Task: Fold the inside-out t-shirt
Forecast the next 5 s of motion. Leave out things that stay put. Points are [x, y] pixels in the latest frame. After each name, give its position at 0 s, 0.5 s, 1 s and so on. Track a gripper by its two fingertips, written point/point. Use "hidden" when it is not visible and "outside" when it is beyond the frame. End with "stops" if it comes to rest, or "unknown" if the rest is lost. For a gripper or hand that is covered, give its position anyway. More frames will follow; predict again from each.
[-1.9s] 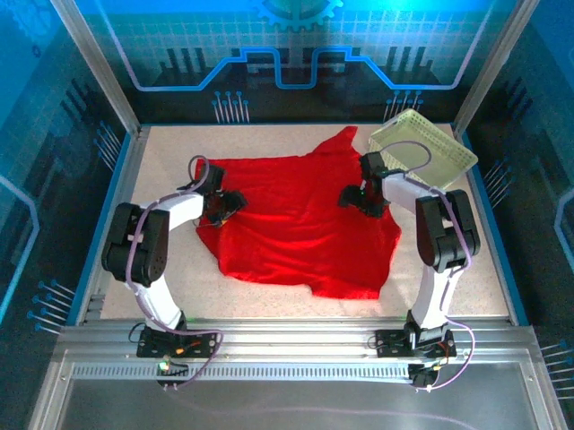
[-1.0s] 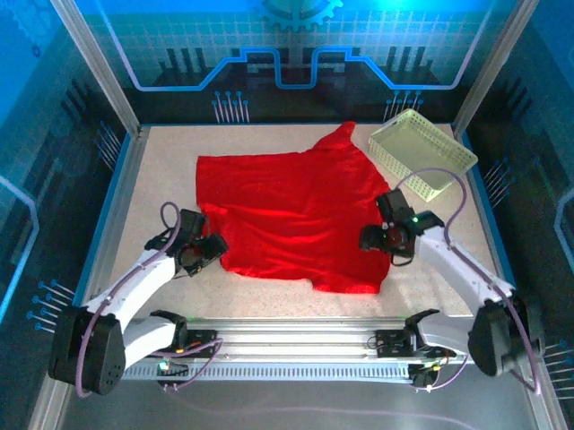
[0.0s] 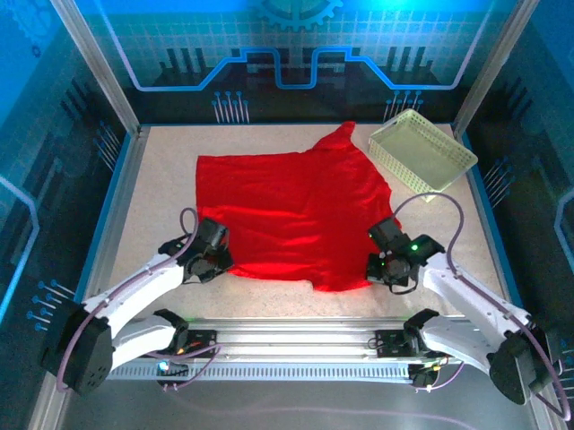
red t-shirt: [301, 213] [300, 199] stops
robot's left gripper: [225, 264]/[225, 264] [225, 217]/[238, 212] [199, 223]/[221, 214] [227, 244]/[248, 236] [231, 240]/[242, 236] [231, 239]/[246, 236] [227, 240]/[235, 240] [231, 237]/[232, 237] [228, 234]/[229, 234] [224, 236]/[225, 235] [221, 234]/[222, 234]
robot's right gripper: [375, 276]/[376, 276] [370, 212]/[376, 214] [367, 219]/[384, 223] [362, 251]/[379, 255] [361, 250]/[378, 254] [360, 251]/[378, 254] [360, 251]/[378, 255] [362, 252]/[380, 256] [363, 258]/[379, 262] [367, 259]/[377, 261] [369, 253]/[369, 253]

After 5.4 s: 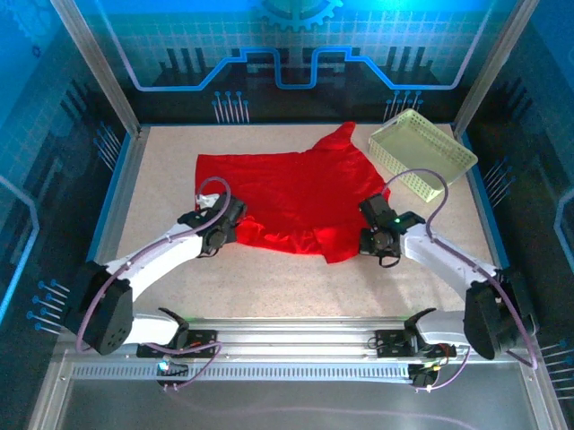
red t-shirt: [299, 199] [299, 200] [297, 202] [299, 197] [299, 195] [299, 193] [299, 193] [294, 198] [288, 204] [288, 206] [289, 213]
robot's left gripper: [215, 231]/[215, 231] [192, 239]/[193, 239] [185, 258]/[186, 257] [190, 219]/[190, 219] [195, 210]/[196, 209] [189, 212]/[200, 207] [206, 218]/[227, 209] [201, 241]/[217, 226] [186, 247]/[204, 229] [223, 222]/[241, 209] [222, 239]/[241, 225]
robot's right gripper: [372, 247]/[373, 247] [394, 244]/[395, 244] [393, 225]/[393, 226] [363, 178]/[363, 178] [356, 164]/[356, 164] [356, 158]/[366, 158] [351, 195]/[372, 198] [361, 226]/[378, 234] [373, 221]/[390, 229] [330, 193]/[347, 197] [354, 231]/[372, 239]

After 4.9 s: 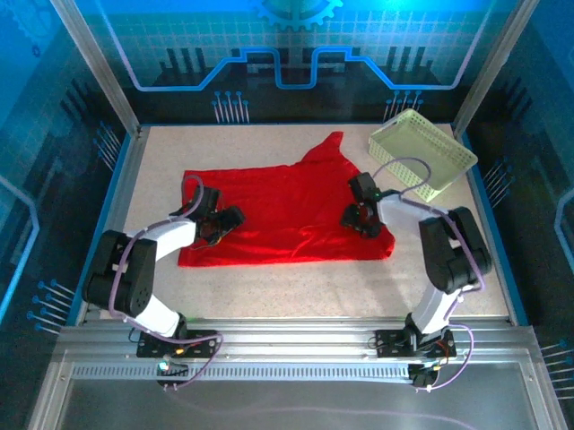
red t-shirt: [288, 211] [291, 225] [292, 229] stops
robot's left gripper: [222, 234]/[240, 220] [215, 247]/[237, 232] [184, 185]/[204, 171] [184, 190]/[200, 180] [188, 192]/[198, 185] [193, 191]/[196, 189] [195, 191]/[196, 190] [196, 191]/[197, 191] [196, 192]/[197, 192] [194, 189]/[194, 188] [188, 186]/[189, 185]
robot's right gripper: [348, 223]/[365, 229] [363, 227]/[381, 235] [344, 164]/[363, 169] [341, 165]/[360, 168] [341, 171]/[360, 174] [342, 148]/[358, 151] [343, 153]/[356, 157] [342, 151]/[350, 154] [343, 151]/[344, 152] [355, 124]/[355, 124] [361, 156]/[361, 156]

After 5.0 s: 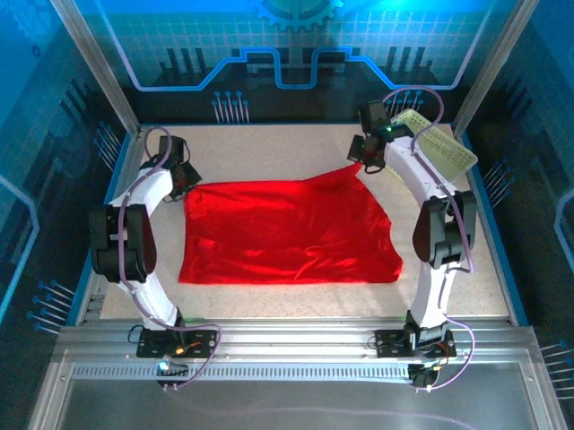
red t-shirt: [291, 230] [291, 238] [291, 246] stops
robot's left gripper: [188, 186]/[189, 185] [186, 202]/[186, 202] [185, 228]/[186, 227] [186, 234]/[186, 234] [183, 235]/[184, 234] [181, 242]/[186, 236] [175, 232]/[188, 220] [202, 238]/[218, 229] stops
robot's right gripper: [361, 157]/[362, 157] [374, 193]/[375, 194] [379, 231]/[379, 231] [383, 254]/[383, 254] [387, 257]/[387, 257] [379, 267]/[391, 272] [371, 253]/[388, 256] [353, 270]/[368, 270] [357, 270]/[358, 270] [360, 248]/[360, 248] [363, 252]/[380, 252]

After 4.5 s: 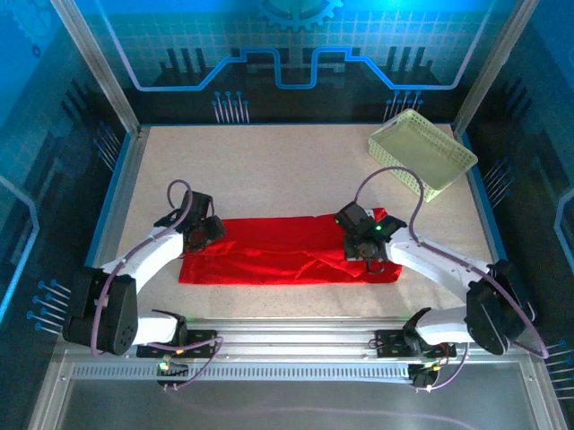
red t-shirt: [291, 249] [293, 249] [293, 249] [293, 249] [293, 249] [295, 249] [300, 247] [310, 247] [326, 243] [327, 243] [315, 247]
robot's left gripper: [202, 239]/[218, 230] [201, 241]/[217, 231] [210, 227]/[228, 219] [210, 234]/[229, 225] [210, 234]/[229, 225] [209, 236]/[228, 227] [208, 239]/[228, 230] [216, 251]/[235, 243] [234, 252]/[253, 247] [264, 260]/[283, 257] [243, 260]/[259, 255]
robot's right gripper: [360, 248]/[360, 248] [363, 252]/[380, 252] [363, 231]/[394, 238] [364, 239]/[394, 247] [368, 237]/[398, 243] [369, 238]/[386, 241] [380, 237]/[381, 237] [391, 234]/[391, 234] [407, 223]/[407, 223] [375, 199]/[376, 198] [316, 221]/[316, 221]

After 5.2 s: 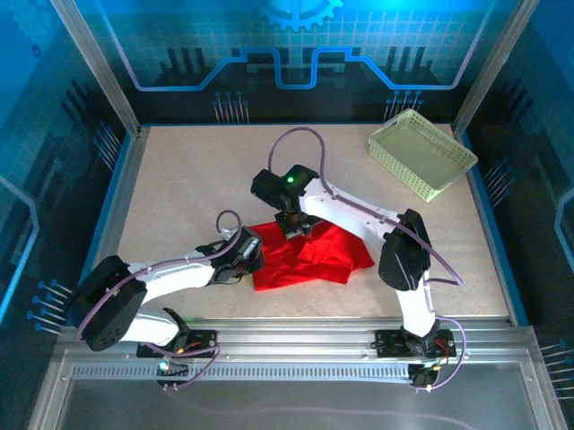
red t-shirt: [309, 250] [300, 252] [297, 253] [295, 253] [294, 253] [293, 253] [290, 252] [287, 252] stops
robot's left gripper: [245, 264]/[258, 259] [245, 264]/[255, 260] [244, 264]/[254, 260] [224, 270]/[236, 264] [238, 233]/[254, 226] [245, 234]/[251, 231] [241, 223]/[242, 223] [240, 216]/[245, 212] [231, 234]/[247, 226] [240, 277]/[247, 275] [221, 257]/[230, 253]
robot's right gripper: [303, 229]/[304, 229] [285, 226]/[285, 226] [267, 238]/[268, 238] [257, 236]/[275, 229] [285, 259]/[309, 249] [279, 258]/[290, 252] [273, 278]/[274, 277] [257, 300]/[265, 286] [283, 233]/[302, 222] [304, 222]/[322, 220] [328, 234]/[346, 236]

